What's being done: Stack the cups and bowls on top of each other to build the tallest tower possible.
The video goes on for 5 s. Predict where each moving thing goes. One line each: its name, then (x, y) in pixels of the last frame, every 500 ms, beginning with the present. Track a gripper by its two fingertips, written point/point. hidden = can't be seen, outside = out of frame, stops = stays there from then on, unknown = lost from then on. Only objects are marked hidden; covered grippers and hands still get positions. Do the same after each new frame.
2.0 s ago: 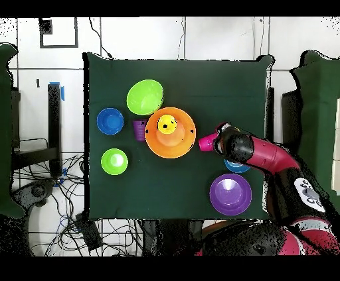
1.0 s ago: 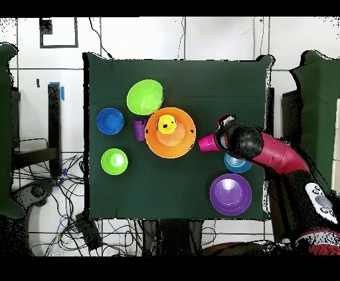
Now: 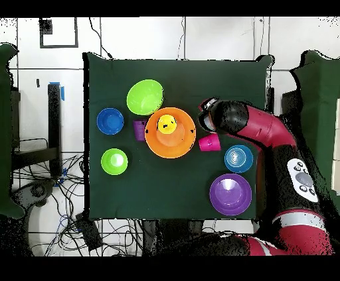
yellow cup: hidden (215, 115) (210, 106) (198, 104) (190, 109) (182, 113) (177, 116) (177, 118) (175, 119) (172, 119) (171, 121)
gripper: (211, 112)/(211, 112) (212, 104)/(212, 104) (207, 94)/(207, 94) (195, 91)/(195, 91) (185, 99)/(185, 99) (177, 101)/(177, 101) (171, 106)/(171, 106) (171, 111)/(171, 111) (169, 112)/(169, 112) (166, 111)/(166, 111) (166, 110)/(166, 110)

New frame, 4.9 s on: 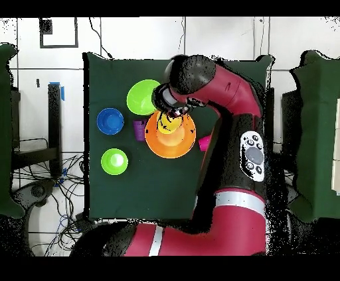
yellow cup: (171, 120) (172, 124) (172, 125) (171, 125) (170, 125) (170, 125) (171, 127) (172, 130) (172, 132) (170, 135) (173, 139)
gripper: (165, 110)/(165, 110) (167, 114)/(167, 114) (167, 116)/(167, 116) (166, 115)/(166, 115) (165, 115)/(165, 115) (165, 116)/(165, 116) (166, 118)/(166, 118) (168, 120)/(168, 120) (167, 123)/(167, 123) (166, 126)/(166, 126) (170, 129)/(170, 129)

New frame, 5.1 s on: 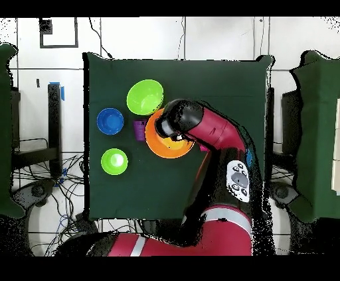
bright yellow cup: hidden (167, 124) (167, 124) (167, 124) (166, 123) (165, 122) (165, 122) (162, 123) (161, 123) (159, 126) (158, 127)
gripper: (172, 128)/(172, 128) (176, 130)/(176, 130) (175, 134)/(175, 134) (174, 135)/(174, 135) (176, 132)/(176, 132) (177, 130)/(177, 130) (176, 129)/(176, 129) (172, 132)/(172, 132) (173, 131)/(173, 131) (171, 127)/(174, 136) (171, 126)/(174, 136)

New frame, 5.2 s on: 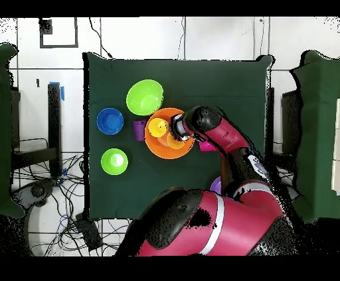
gripper: (171, 126)/(174, 135) (170, 127)/(174, 136) (169, 124)/(172, 133) (173, 120)/(177, 129) (176, 120)/(180, 129) (177, 120)/(181, 130) (173, 111)/(178, 121) (175, 93)/(180, 102) (174, 75)/(179, 86) (167, 72)/(172, 83) (163, 71)/(167, 82)

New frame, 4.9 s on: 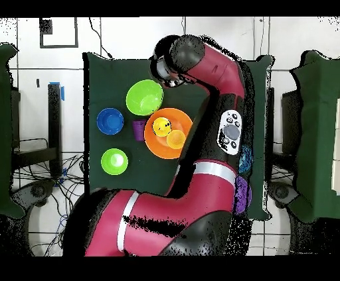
gripper: (163, 72)/(168, 82) (155, 81)/(160, 92) (154, 91)/(159, 101) (154, 89)/(160, 99) (152, 84)/(158, 94) (155, 86)/(160, 96) (155, 87)/(161, 97) (157, 82)/(162, 92) (158, 87)/(163, 97) (160, 91)/(165, 100) (161, 91)/(166, 100)

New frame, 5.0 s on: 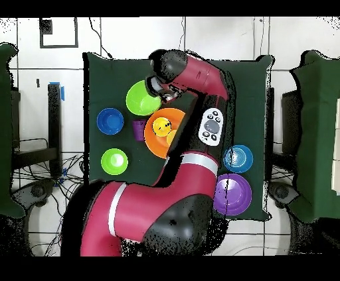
large green bowl: (144, 98) (144, 98) (144, 98) (142, 99) (140, 100) (141, 99) (141, 99) (141, 99) (141, 100) (139, 102) (138, 102)
gripper: (162, 91)/(167, 100) (168, 90)/(172, 100) (167, 91)/(170, 101) (158, 91)/(162, 101) (162, 90)/(167, 98) (162, 77)/(169, 86) (163, 71)/(169, 81) (162, 67)/(170, 74) (149, 77)/(158, 80) (139, 79)/(147, 81) (138, 71)/(147, 73)

